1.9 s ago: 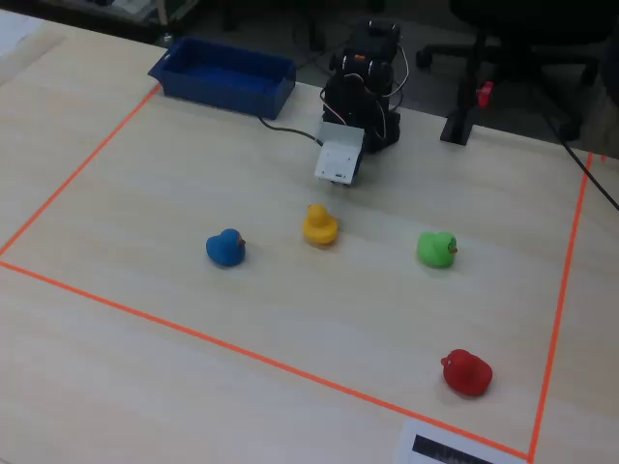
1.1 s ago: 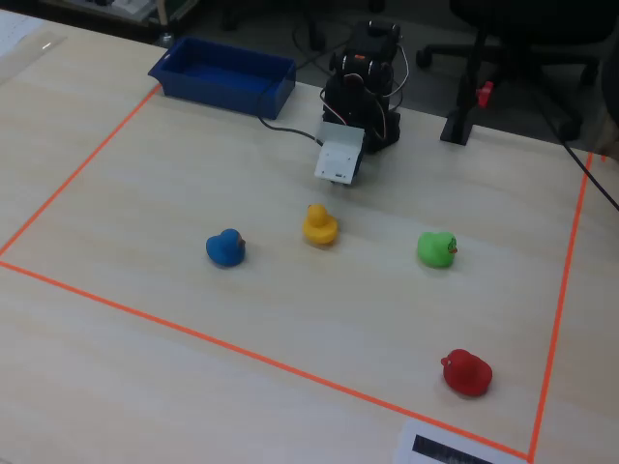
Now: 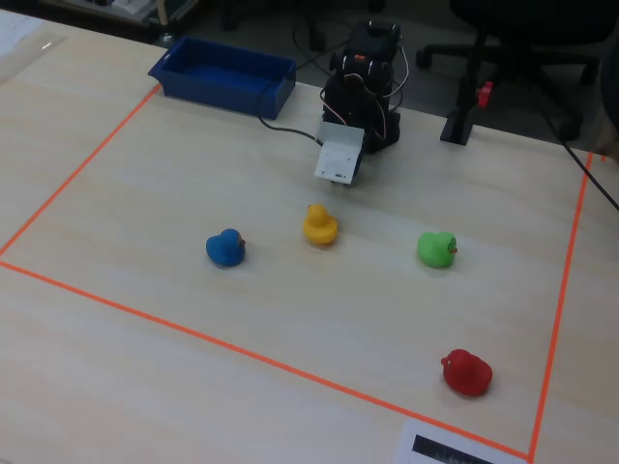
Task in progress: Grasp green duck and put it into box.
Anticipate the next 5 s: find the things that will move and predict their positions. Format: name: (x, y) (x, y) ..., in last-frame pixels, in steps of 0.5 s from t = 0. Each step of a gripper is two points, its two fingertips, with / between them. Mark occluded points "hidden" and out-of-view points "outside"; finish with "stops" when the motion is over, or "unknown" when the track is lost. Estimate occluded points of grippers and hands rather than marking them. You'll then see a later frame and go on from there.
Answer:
green rubber duck: (437, 249) (437, 249) (437, 249) (437, 249) (437, 249) (437, 249) (437, 249) (437, 249) (434, 252) (415, 239) (328, 183)
gripper: (336, 186)/(340, 187) (336, 186)/(340, 187) (341, 186)/(342, 186) (373, 184)/(390, 183) (416, 204)/(452, 195) (433, 241)/(474, 231) (427, 255)/(465, 246) (420, 262)/(457, 253) (417, 267)/(445, 261) (416, 264)/(426, 262) (327, 203)/(339, 204)

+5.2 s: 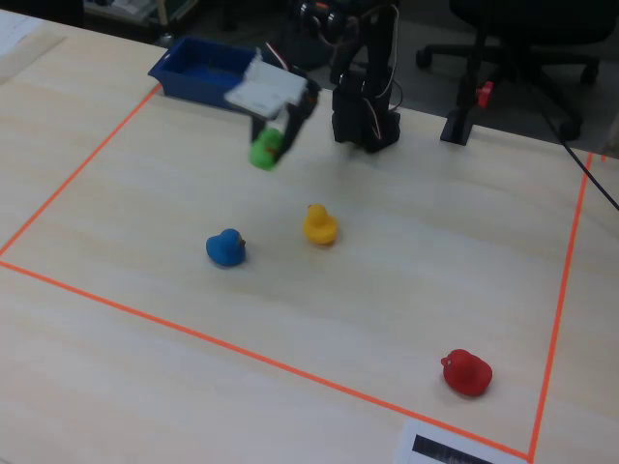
green rubber duck: (267, 149) (155, 47) (144, 0) (185, 14) (204, 34) (206, 53) (207, 78) stops
gripper: (259, 163)/(269, 167) (148, 52)/(149, 58) outside/(136, 0) (184, 8)/(181, 13) (198, 36)/(196, 42) (206, 55)/(204, 62) (206, 51)/(201, 69) (166, 50)/(165, 57) (236, 117)/(236, 117) (314, 138)/(314, 138) (333, 163)/(333, 163)

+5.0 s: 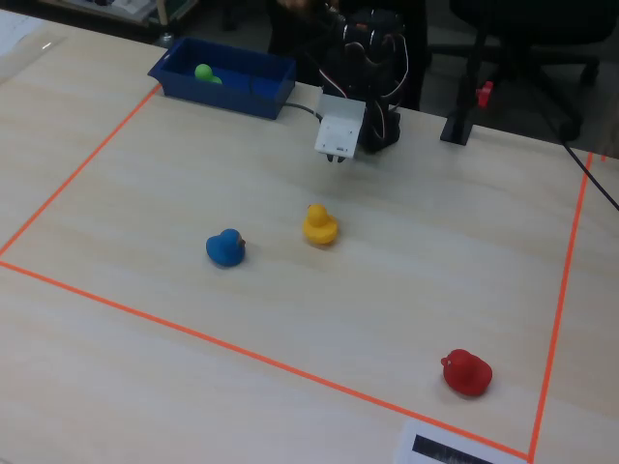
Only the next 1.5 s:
gripper: (333, 163)/(333, 163) (334, 186)/(334, 186) stops

